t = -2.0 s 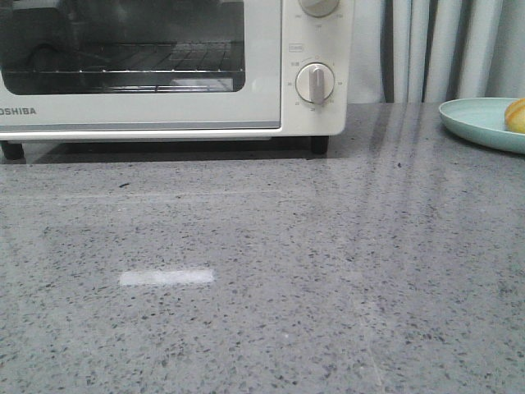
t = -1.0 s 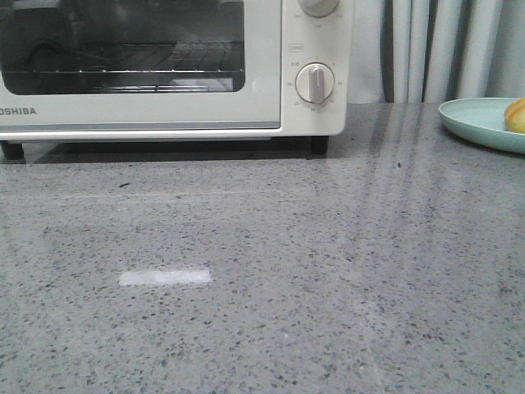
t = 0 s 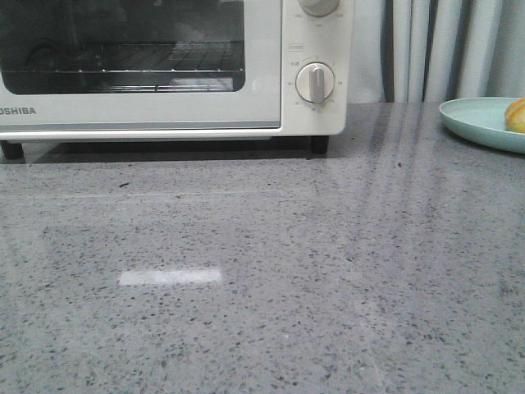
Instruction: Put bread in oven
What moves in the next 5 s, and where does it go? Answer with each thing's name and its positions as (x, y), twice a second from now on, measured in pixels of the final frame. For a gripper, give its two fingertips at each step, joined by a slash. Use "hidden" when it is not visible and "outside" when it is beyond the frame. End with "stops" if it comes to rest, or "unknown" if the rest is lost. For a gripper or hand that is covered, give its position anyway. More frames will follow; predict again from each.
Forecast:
white oven door with glass window: (138, 64) (138, 64) (138, 64) (138, 64) (138, 64) (135, 95) (133, 151) (138, 174) stops

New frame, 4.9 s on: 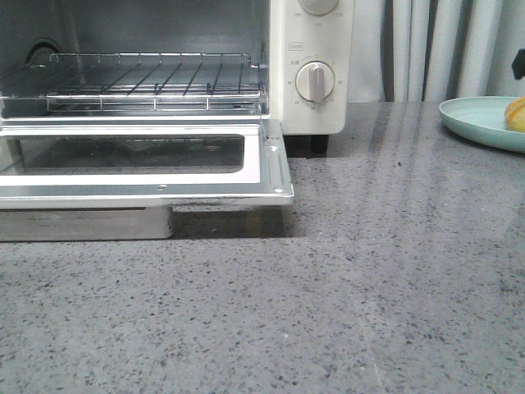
golden croissant bread: (517, 116) (514, 114) hidden hidden (131, 46) (130, 54) stops
black robot gripper: (517, 79)/(523, 76) (512, 89)/(523, 85) outside outside (165, 79)/(187, 67) (137, 83)/(195, 69) outside outside outside outside outside

